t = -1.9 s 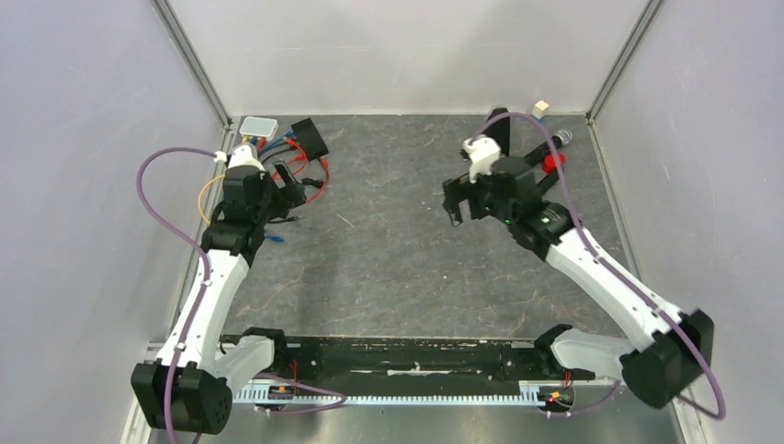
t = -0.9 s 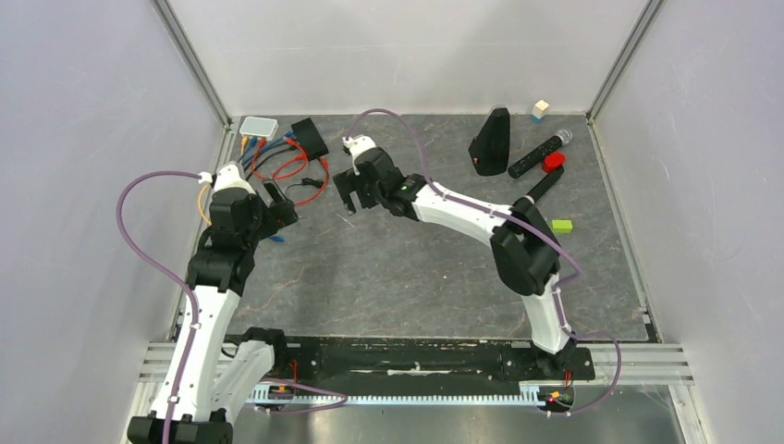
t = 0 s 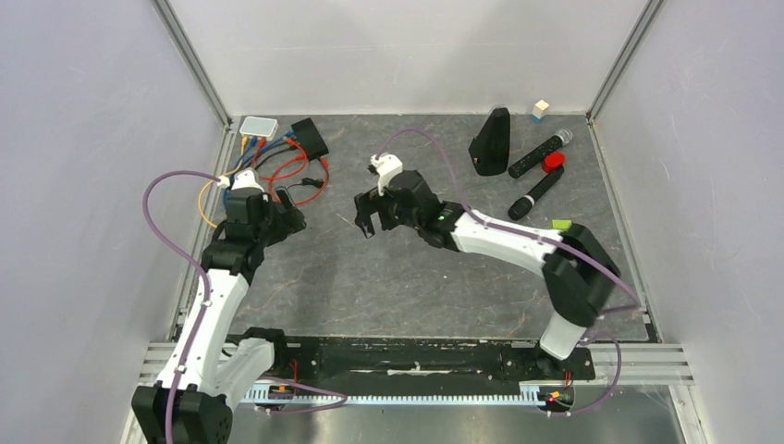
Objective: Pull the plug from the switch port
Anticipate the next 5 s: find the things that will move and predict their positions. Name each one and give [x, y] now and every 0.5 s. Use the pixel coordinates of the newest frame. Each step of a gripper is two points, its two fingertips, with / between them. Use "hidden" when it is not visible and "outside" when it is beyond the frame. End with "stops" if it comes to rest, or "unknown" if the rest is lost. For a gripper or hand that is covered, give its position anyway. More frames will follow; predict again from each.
black network switch: [310, 139] [310, 139] [310, 139] [310, 139] [314, 140] [317, 142] [317, 142] [317, 142] [317, 142] [327, 144] [388, 161]
long blue ethernet cable: [249, 184] [249, 184] [249, 184] [249, 184] [250, 186] [251, 188] [251, 188] [251, 188] [251, 188] [254, 190] [296, 192]
red ethernet cable: [300, 179] [300, 179] [300, 179] [302, 180] [309, 183] [315, 185] [315, 185] [315, 185] [315, 185] [336, 193] [395, 222]
black ethernet cable: [262, 186] [262, 186] [262, 186] [262, 186] [265, 193] [267, 200] [267, 200] [267, 200] [267, 200] [281, 208] [349, 222]
black ethernet cable: [270, 188] [270, 188] [270, 188] [270, 188] [273, 194] [277, 200] [277, 200] [277, 200] [277, 200] [291, 207] [358, 223]
black power adapter with cord: [289, 199] [289, 199] [289, 199] [291, 199] [296, 197] [300, 196] [300, 196] [300, 196] [300, 196] [317, 196] [375, 218]
robot's left gripper: [270, 229]/[300, 215] [291, 215]/[313, 205] [299, 194]/[319, 185] [308, 201]/[326, 196] [333, 199]/[351, 194] [284, 185]/[310, 178] [281, 203]/[306, 196] [282, 201]/[304, 195] [273, 203]/[297, 197] [291, 211]/[306, 205] [355, 232]/[372, 227]
robot's right gripper: [357, 220]/[385, 203] [392, 218]/[421, 199] [417, 207]/[448, 188] [421, 207]/[453, 190] [427, 212]/[459, 196] [427, 214]/[459, 200] [428, 217]/[459, 203] [430, 219]/[460, 206] [428, 219]/[458, 206] [429, 220]/[458, 207] [419, 228]/[448, 220]

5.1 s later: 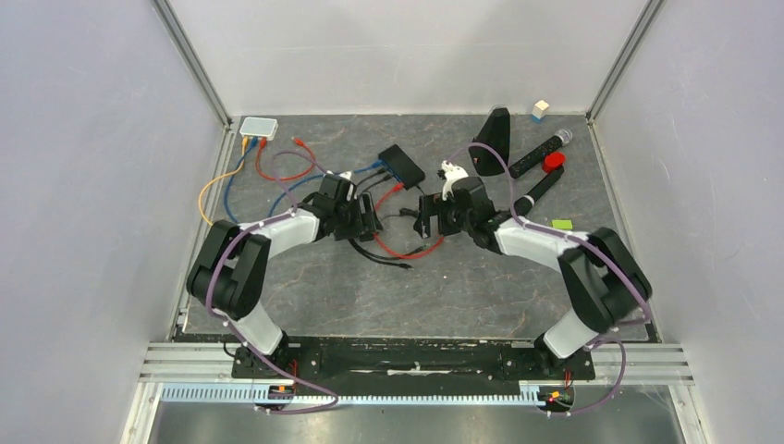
black network switch: [402, 166] [408, 170] [408, 170] [407, 171] [401, 177] [396, 199] [400, 207] [404, 212] [412, 213] [420, 214] [424, 215]
long blue ethernet cable: [306, 193] [312, 194] [312, 194] [312, 195] [311, 205] [311, 233] [305, 238] [304, 245] [315, 255] [325, 265] [331, 270]
red ethernet cable: [407, 228] [412, 227] [412, 227] [412, 227] [415, 232] [426, 251] [430, 259] [437, 263] [449, 261] [461, 260] [467, 259]
black ethernet cable: [364, 224] [360, 233] [360, 233] [360, 234] [365, 246] [385, 275] [390, 280] [398, 284] [412, 288] [426, 291] [432, 293]
black ethernet cable: [372, 226] [370, 232] [370, 232] [370, 233] [375, 243] [398, 271] [402, 277] [410, 282] [423, 284] [437, 286] [443, 287]
black power adapter with cord: [387, 223] [388, 226] [388, 226] [388, 226] [390, 228] [397, 243] [401, 252] [407, 258] [420, 259] [433, 261] [440, 261]
robot's left gripper: [358, 235]/[381, 229] [348, 236]/[374, 231] [347, 161]/[374, 158] [372, 159]/[394, 157] [356, 187]/[378, 185] [360, 226]/[382, 222] [318, 217]/[349, 214] [298, 229]/[329, 231] [323, 237]/[344, 237] [378, 250]/[396, 248] [340, 236]/[369, 232]
robot's right gripper: [415, 226]/[443, 219] [405, 197]/[434, 195] [408, 196]/[438, 195] [413, 193]/[441, 195] [408, 198]/[435, 199] [415, 213]/[441, 215] [419, 227]/[445, 228] [416, 234]/[440, 235] [424, 230]/[449, 229] [427, 228]/[454, 227] [431, 227]/[458, 225]

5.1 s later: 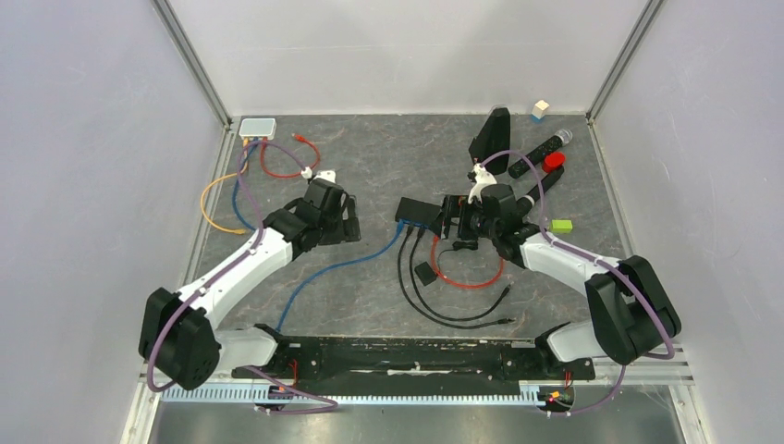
black network switch: [424, 215] [424, 215] [424, 215] [424, 215] [425, 215] [425, 215] [425, 215] [428, 213] [441, 207] stops
long blue ethernet cable: [331, 270] [331, 270] [331, 271] [333, 272] [333, 269] [333, 269] [333, 269] [337, 270] [363, 275] stops
robot's left gripper: [325, 235]/[356, 232] [303, 261]/[336, 264] [309, 275]/[337, 278] [322, 278]/[328, 279] [352, 274]/[353, 273] [321, 254]/[349, 257] [309, 268]/[335, 272] [325, 275]/[333, 276] [356, 269]/[356, 269] [346, 268]/[369, 261] [332, 286]/[358, 281]

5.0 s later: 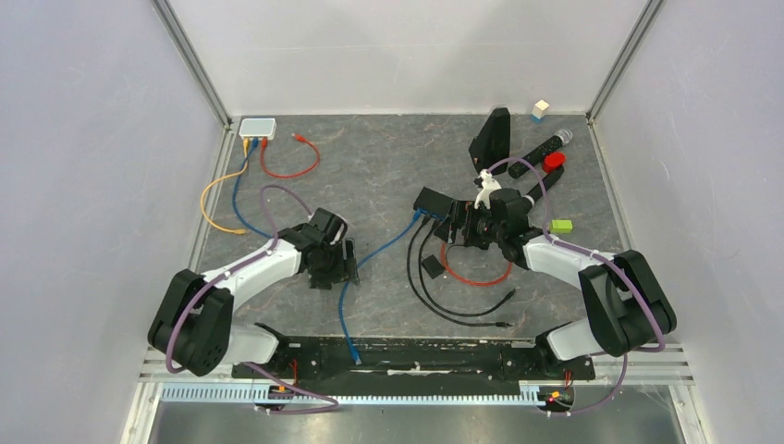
black network switch: [441, 207] [442, 207] [443, 209] [443, 209] [441, 219] [435, 247] [434, 254] stops
long blue ethernet cable: [363, 275] [403, 300] [436, 293] [428, 294] [428, 303] [429, 328] stops
red ethernet cable: [477, 255] [477, 255] [482, 253] [484, 253] [484, 263] [485, 290] [485, 297] stops
black ethernet cable: [437, 288] [439, 288] [449, 286] [447, 286] [450, 295] [457, 319] [459, 325] stops
black ethernet cable: [450, 282] [450, 282] [459, 282] [458, 282] [461, 290] [471, 311] stops
black power adapter with cord: [448, 255] [448, 255] [457, 254] [457, 254] [457, 264] [457, 292] [457, 299] stops
robot's left gripper: [332, 286]/[358, 281] [392, 297]/[414, 296] [415, 303]/[443, 306] [375, 289]/[407, 290] [358, 278]/[392, 277] [350, 273]/[384, 271] [359, 265]/[392, 263] [389, 253]/[418, 253] [411, 270]/[435, 276] [422, 304]/[440, 319] [432, 308]/[445, 322]
robot's right gripper: [436, 232]/[461, 232] [440, 232]/[466, 232] [452, 224]/[481, 221] [433, 195]/[462, 188] [419, 198]/[446, 189] [404, 244]/[427, 228] [424, 220]/[454, 207] [455, 282]/[479, 272] [460, 307]/[480, 300] [466, 320]/[481, 313] [465, 331]/[478, 323]

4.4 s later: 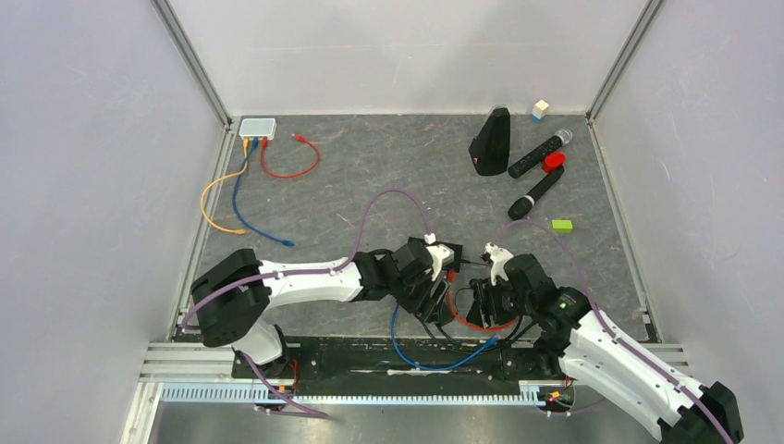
red ethernet cable: [485, 297] [485, 297] [485, 297] [486, 296] [488, 289] [492, 280] [494, 277] [493, 276] [492, 273] [490, 270] [484, 266]
black ethernet cable: [473, 316] [473, 316] [473, 316] [474, 315] [477, 310] [481, 305] stops
black power adapter with cord: [457, 299] [457, 299] [457, 299] [458, 299] [464, 297] [470, 293] [472, 292] [473, 291] [475, 289] stops
robot's left gripper: [421, 303]/[440, 318] [431, 307]/[445, 322] [432, 312]/[443, 324] [436, 314]/[444, 323] [445, 315]/[452, 323] [457, 317]/[465, 324] [457, 315]/[464, 322] [452, 308]/[461, 318] [455, 304]/[464, 314] stops
robot's right gripper: [466, 319]/[482, 312] [465, 330]/[479, 322] [466, 327]/[472, 323] [465, 324]/[468, 322] [459, 311]/[461, 310] [461, 307]/[467, 304] [471, 301]/[488, 297] [490, 280]/[514, 287] [503, 292]/[520, 306] [505, 289]/[507, 291] [503, 278]/[503, 278]

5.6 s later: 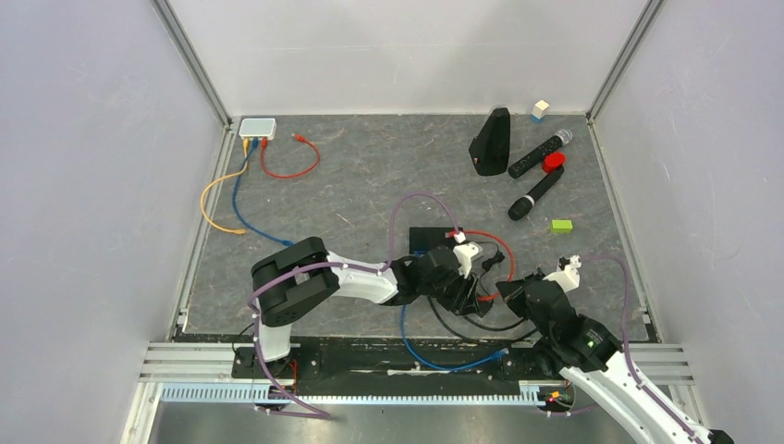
robot's left gripper: [469, 302]/[479, 310] [458, 305]/[468, 313] [473, 312]/[480, 320] [476, 333]/[484, 340] [479, 311]/[489, 318] [481, 305]/[493, 311] [477, 300]/[489, 307] [470, 303]/[480, 309] [494, 288]/[503, 293] [488, 298]/[496, 302] [490, 276]/[498, 278]

